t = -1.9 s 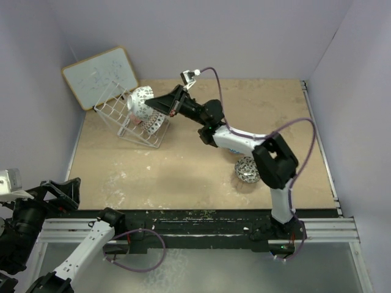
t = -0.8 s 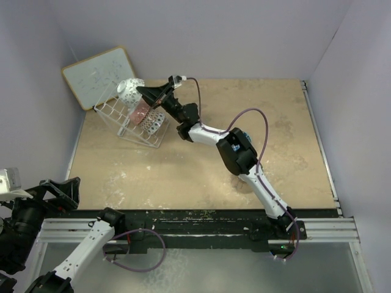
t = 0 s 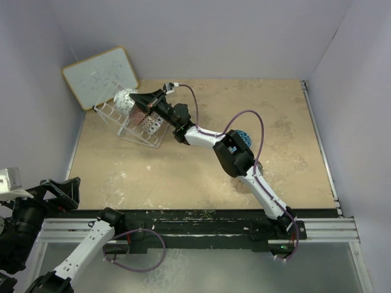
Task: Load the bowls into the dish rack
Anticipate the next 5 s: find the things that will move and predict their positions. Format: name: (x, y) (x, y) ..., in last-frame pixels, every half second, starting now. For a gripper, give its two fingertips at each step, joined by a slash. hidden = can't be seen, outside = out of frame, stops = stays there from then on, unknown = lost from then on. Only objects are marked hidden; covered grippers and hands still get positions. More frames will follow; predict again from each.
white bowl with green pattern: (126, 101) (129, 103) (131, 106) stops
robot's right gripper: (130, 96)/(130, 96) (132, 97)/(132, 97) (134, 101)/(134, 102) (135, 100)/(136, 104) (134, 100)/(137, 106) (135, 100)/(138, 107) (137, 101)/(141, 107) (138, 101)/(143, 107) (137, 100)/(141, 106) (137, 102)/(142, 108) (145, 108)/(150, 114)

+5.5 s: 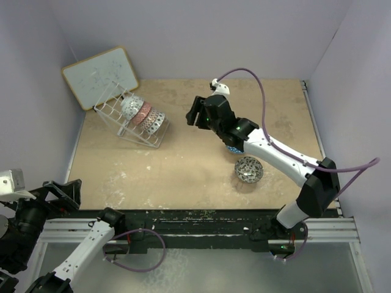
red lattice bowl with blue interior: (238, 142) (238, 142) (238, 142) (237, 141) (222, 132) (161, 91) (133, 86) (122, 90) (120, 94) (121, 98) (124, 101)
robot's right gripper: (188, 115)/(202, 117) (223, 136)/(237, 136) (223, 143)/(234, 142) (228, 144)/(229, 144) (211, 132)/(211, 132) (162, 89)/(162, 89) (135, 84)/(135, 84) (126, 87)/(126, 87) (122, 91)/(122, 91) (122, 95)/(122, 95) (125, 97)/(125, 97)

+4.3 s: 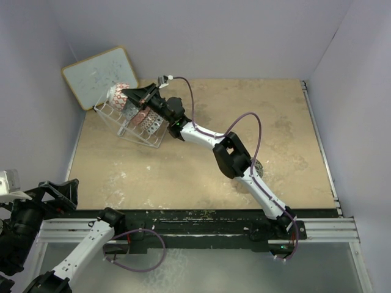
pink bowl with dark floral interior: (249, 170) (249, 170) (249, 170) (249, 170) (249, 170) (249, 170) (249, 170) (249, 170) (250, 171) (242, 164) (199, 129)
robot's left gripper: (46, 185)/(76, 180) (45, 187)/(75, 181) (45, 187)/(74, 181) (45, 187)/(74, 181) (44, 188)/(74, 182) (44, 188)/(73, 182) (48, 184)/(77, 178) (56, 178)/(84, 174) (55, 180)/(83, 176) (56, 180)/(84, 176) (48, 184)/(76, 179)
robot's right gripper: (122, 92)/(122, 92) (124, 95)/(124, 95) (125, 98)/(126, 101) (127, 97)/(128, 102) (131, 100)/(134, 105) (139, 102)/(143, 107) (184, 122)/(195, 125) (232, 164)/(244, 166) (234, 173)/(241, 173) (237, 168)/(237, 168) (187, 116)/(187, 116)

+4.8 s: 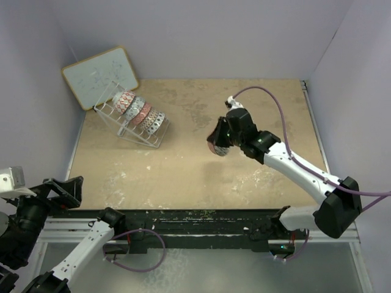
pink bowl with dark floral interior: (219, 142) (161, 102) (121, 81) (114, 88) (115, 92) stops
robot's left gripper: (52, 182)/(80, 177) (46, 185)/(74, 179) (43, 184)/(71, 178) (42, 184)/(71, 178) (40, 186)/(69, 180) (39, 188)/(68, 182) (37, 188)/(66, 182) (35, 190)/(64, 184) (32, 190)/(61, 184) stops
robot's right gripper: (209, 139)/(209, 139) (148, 83)/(148, 83) (123, 81)/(123, 81) (116, 84)/(116, 84) (117, 90)/(117, 90) (116, 88)/(116, 89) (116, 90)/(116, 91) (115, 90)/(115, 90) (115, 88)/(115, 88) stops

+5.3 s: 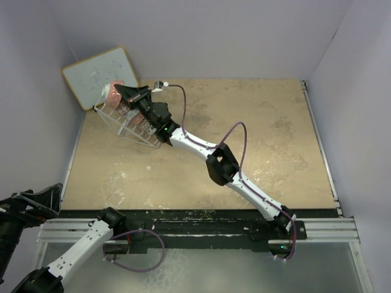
pink bowl with dark floral interior: (115, 95) (114, 93) (116, 87) (133, 85) (173, 107) (219, 148) (216, 155) (215, 156) (213, 159) stops
robot's left gripper: (32, 189)/(59, 184) (31, 190)/(58, 184) (30, 191)/(57, 185) (27, 191)/(54, 186) (28, 189)/(55, 184) (35, 186)/(63, 180) (37, 185)/(65, 179) (38, 185)/(66, 179) (38, 185)/(66, 179) (38, 188)/(65, 182) (40, 188)/(68, 181)
robot's right gripper: (116, 86)/(116, 86) (116, 84)/(116, 84) (116, 81)/(116, 81) (132, 75)/(132, 75) (167, 93)/(167, 93) (206, 149)/(206, 149) (204, 157)/(204, 157) (202, 157)/(205, 157) (194, 161)/(206, 157) (201, 170)/(208, 167) (205, 169)/(210, 167)

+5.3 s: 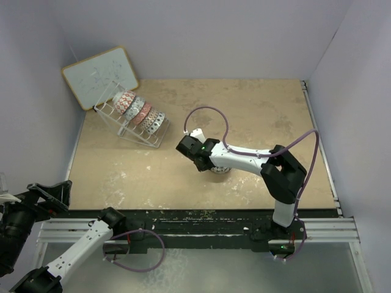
pink bowl with dark floral interior: (219, 161) (203, 154) (185, 147) (178, 136) (177, 128) (174, 128) (178, 134) (181, 137) (182, 138) (175, 110) (145, 77)
robot's left gripper: (41, 187)/(69, 181) (37, 188)/(64, 181) (35, 185)/(62, 179) (37, 182)/(65, 176) (38, 182)/(66, 176) (38, 182)/(66, 176) (38, 182)/(67, 175) (42, 181)/(70, 175) stops
robot's right gripper: (208, 165)/(208, 165) (186, 143)/(186, 143) (180, 136)/(180, 136) (182, 124)/(182, 124) (182, 121)/(182, 121) (176, 124)/(176, 124) (180, 129)/(180, 129) (188, 133)/(188, 133) (188, 133)/(188, 133) (181, 107)/(181, 107) (153, 75)/(153, 75)

